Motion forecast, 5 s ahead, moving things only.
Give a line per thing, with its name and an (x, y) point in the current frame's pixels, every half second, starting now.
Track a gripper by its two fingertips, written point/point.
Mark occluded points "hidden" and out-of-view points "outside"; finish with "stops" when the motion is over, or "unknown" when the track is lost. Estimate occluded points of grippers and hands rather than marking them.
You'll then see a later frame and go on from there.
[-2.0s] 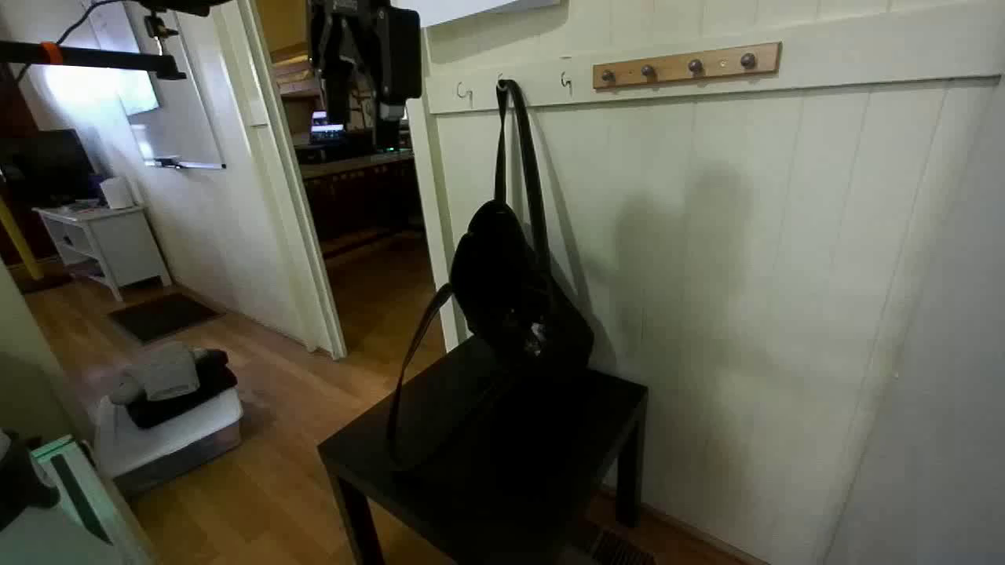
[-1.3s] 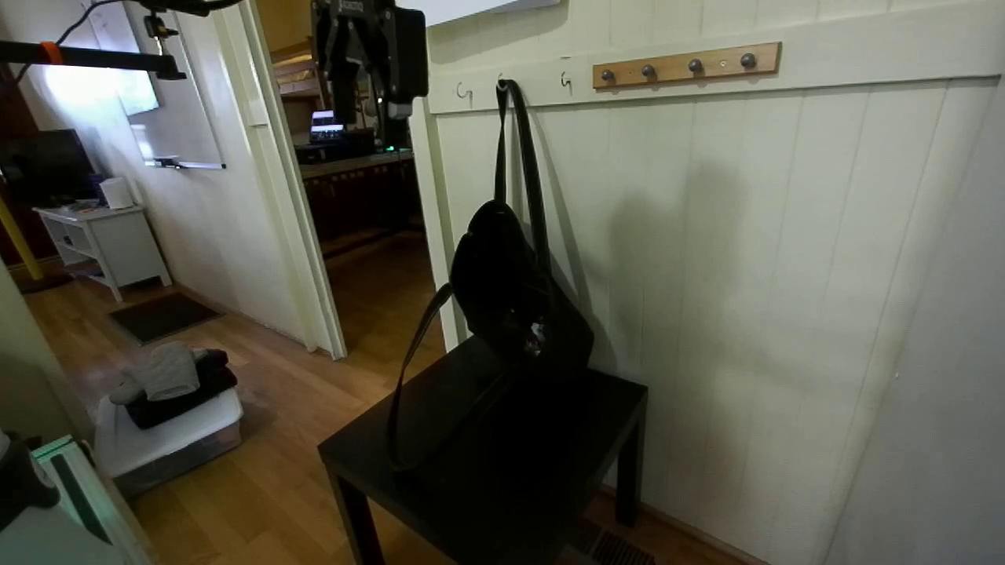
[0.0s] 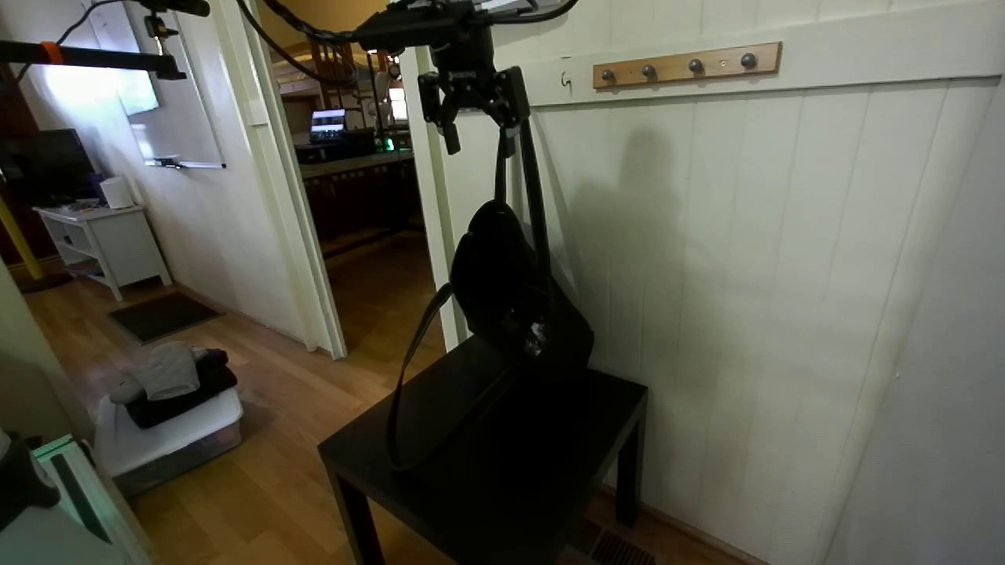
gripper: (508, 156)/(457, 154) (519, 155)/(467, 155) (544, 170)/(494, 171) (547, 182)/(502, 182) (548, 186)/(506, 183) (549, 187)/(507, 184) (547, 189)/(507, 187) (551, 192)/(513, 192) (549, 197)/(526, 198) (542, 199)/(536, 200) (545, 190)/(539, 191)

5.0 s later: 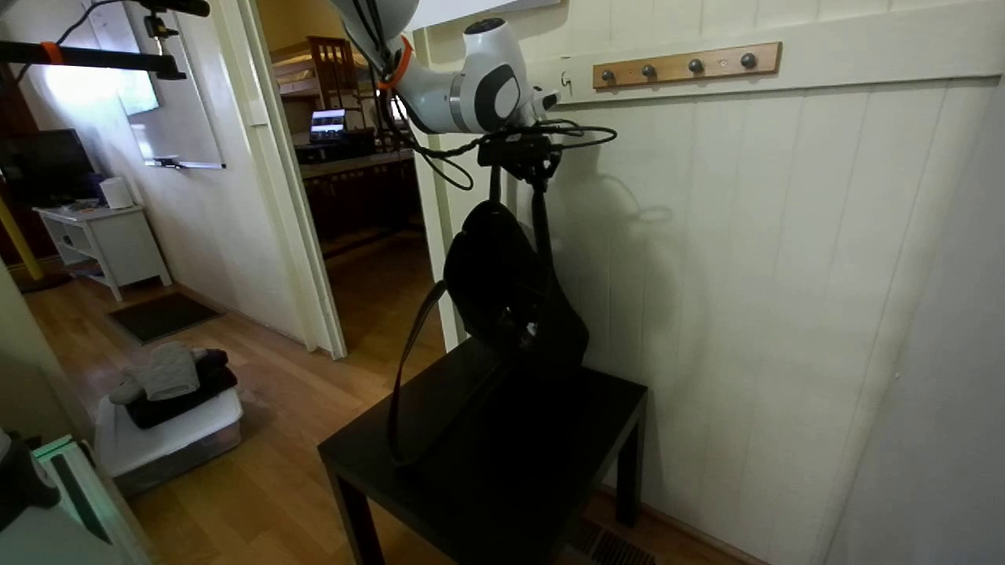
black tote bag: (509, 290) (502, 288) (500, 287) (498, 283) (495, 279) (493, 275) (495, 276) (489, 274) (482, 268) (479, 261) (475, 254)
gripper: (545, 190)/(539, 191) (542, 169)/(536, 170) (534, 155)/(528, 156) (522, 147)/(516, 148) (514, 137)/(508, 139) (528, 129)/(522, 130) (528, 132)/(522, 133) (514, 131)/(508, 132) (504, 117)/(498, 119) (493, 102)/(488, 104) (483, 90)/(478, 93)

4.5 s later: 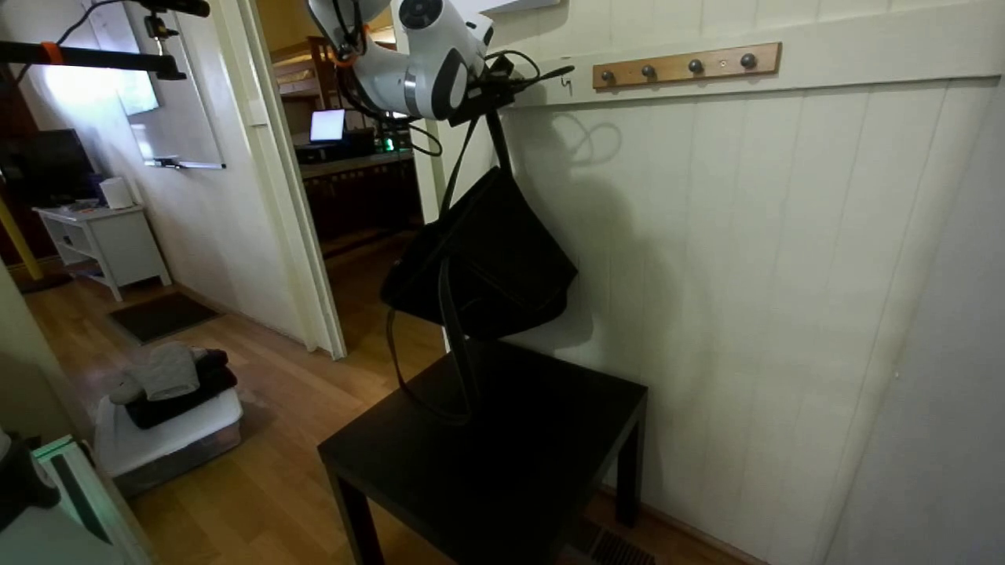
gripper: (493, 101)/(488, 104) (481, 89)/(476, 92) (463, 78)/(458, 81) (473, 73)/(468, 76) (470, 84)/(465, 87) (483, 117)/(477, 119) (485, 126)/(479, 128) stops

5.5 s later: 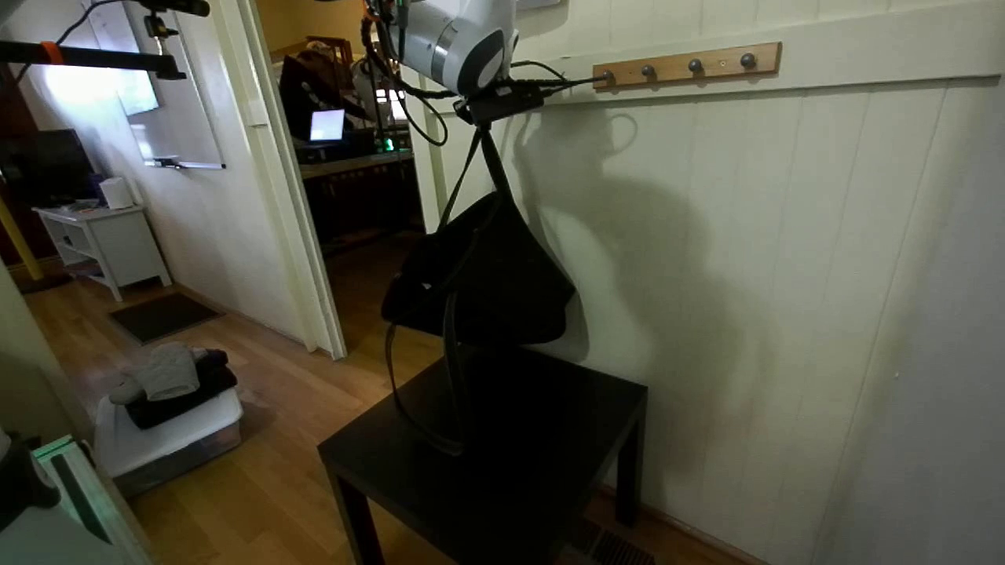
black tote bag: (480, 275) (480, 272) (480, 264) (479, 258) (476, 253) (475, 250) (474, 246) (474, 243) (474, 238) (476, 232) (480, 225)
gripper: (487, 129)/(481, 131) (493, 121)/(487, 123) (480, 108)/(475, 111) (479, 99)/(474, 103) (469, 97)/(464, 100) (468, 95)/(464, 99) (467, 84)/(464, 89) (469, 80)/(466, 85) (470, 74)/(468, 80) (473, 66)/(472, 71) (478, 54)/(478, 60)

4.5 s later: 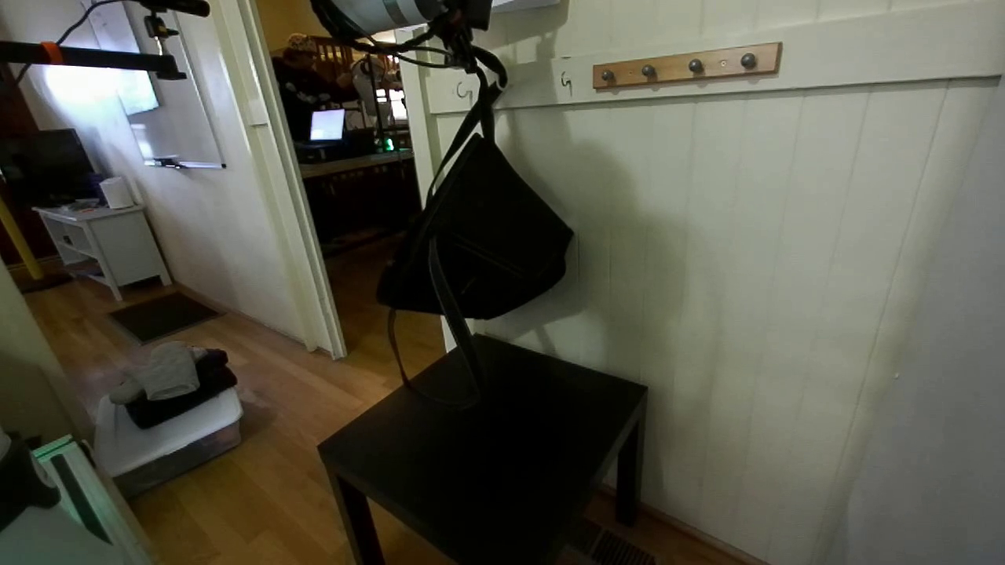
gripper: (473, 66)/(472, 72) (477, 55)/(477, 61) (487, 35)/(488, 42) (488, 38)/(488, 44) (499, 48)/(499, 54) (498, 53)/(498, 59) (488, 56)/(488, 61) (486, 61)/(486, 66) (479, 70)/(479, 75) (489, 58)/(488, 63) (488, 62)/(486, 67)

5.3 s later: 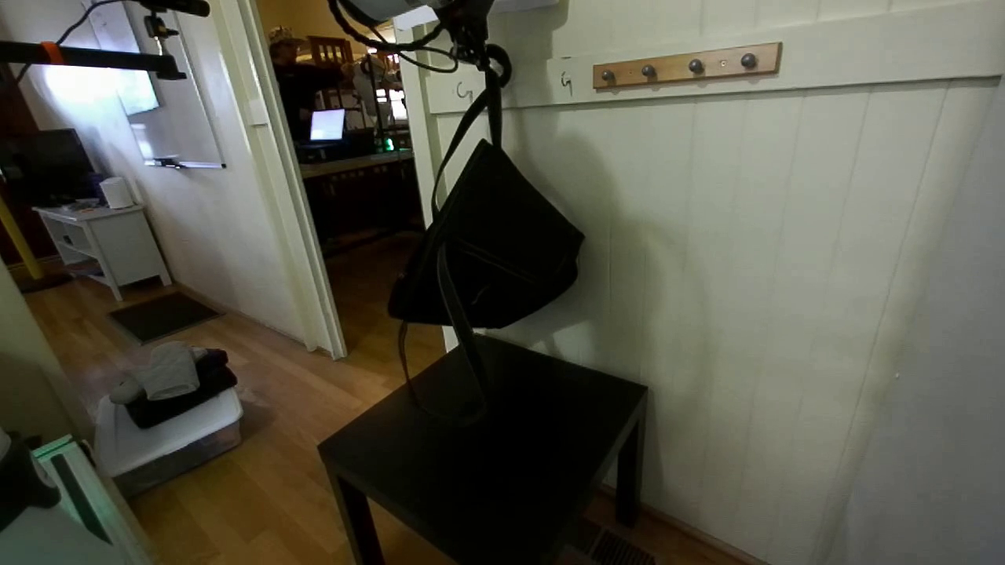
black tote bag: (487, 242) (489, 259) (490, 277) (492, 289) stops
gripper: (487, 64)/(484, 69) (484, 69)/(475, 83) (484, 46)/(466, 75) (499, 55)/(478, 83) (504, 54)/(482, 83) (510, 49)/(485, 79) (517, 53)/(487, 79) (530, 67)/(499, 91) (531, 63)/(500, 87) (522, 78)/(506, 90) (511, 79)/(508, 81)

